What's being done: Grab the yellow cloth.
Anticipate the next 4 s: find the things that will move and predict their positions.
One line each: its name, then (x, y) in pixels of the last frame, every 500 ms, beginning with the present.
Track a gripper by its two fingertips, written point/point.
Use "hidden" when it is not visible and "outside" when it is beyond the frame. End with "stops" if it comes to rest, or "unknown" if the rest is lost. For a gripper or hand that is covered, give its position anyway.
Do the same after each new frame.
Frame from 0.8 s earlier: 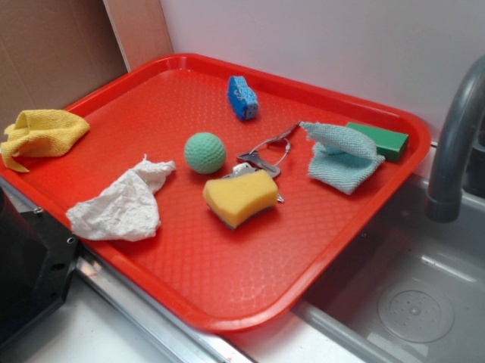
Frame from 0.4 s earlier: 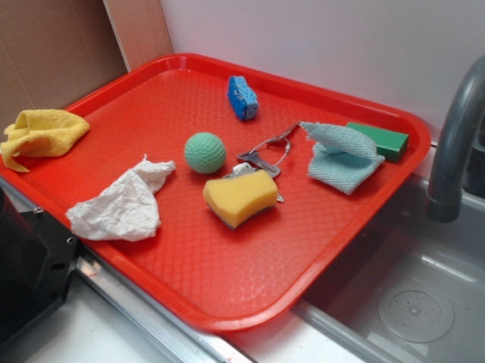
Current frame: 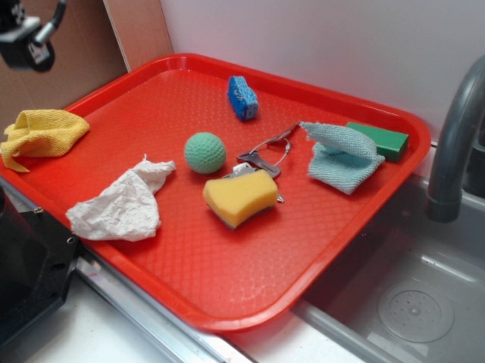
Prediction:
yellow cloth: (44, 135) (44, 135) (44, 134) (44, 134) (44, 134) (44, 134) (61, 127) (71, 124) (56, 75)
robot's right gripper: outside/(38, 74) outside/(19, 144) (8, 154)/(37, 170) (12, 163)/(33, 181) (5, 163)/(27, 185) (4, 162)/(28, 185) (41, 145)/(66, 166) (55, 149)/(69, 160) (36, 64)/(43, 69)

